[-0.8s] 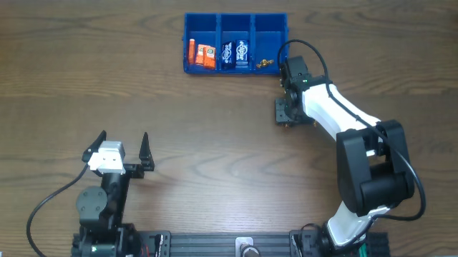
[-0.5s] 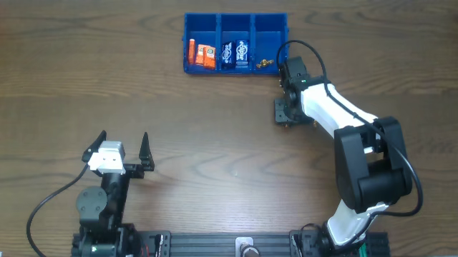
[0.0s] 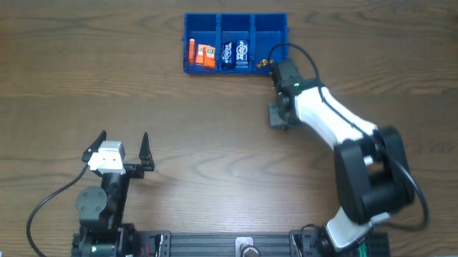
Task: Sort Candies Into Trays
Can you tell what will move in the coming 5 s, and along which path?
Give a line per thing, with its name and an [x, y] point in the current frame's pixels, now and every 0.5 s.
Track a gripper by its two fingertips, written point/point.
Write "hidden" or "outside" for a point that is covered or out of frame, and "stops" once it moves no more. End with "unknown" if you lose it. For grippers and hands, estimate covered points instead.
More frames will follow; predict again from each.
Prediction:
robot's right gripper: [282, 118]/[284, 117] [273, 42]/[276, 42] [268, 29]/[272, 29] [274, 35]/[278, 35] [257, 41]/[288, 38] [322, 55]/[364, 58] [307, 106]/[340, 109] [305, 114]/[333, 116] [306, 116]/[330, 118] [307, 117]/[327, 118] [313, 116]/[321, 117]

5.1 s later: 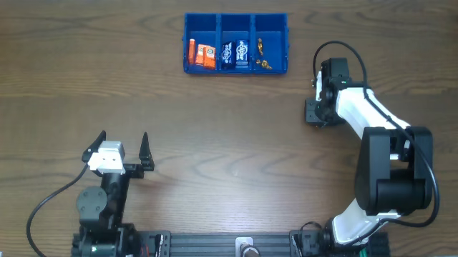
robot's right gripper: [315, 116]/[319, 116] [298, 102]/[302, 101] [275, 24]/[280, 24] [270, 39]/[274, 39] [252, 29]/[284, 29] [282, 7]/[326, 5] [319, 106]/[361, 106] [312, 124]/[352, 121] [309, 131]/[347, 129] stops

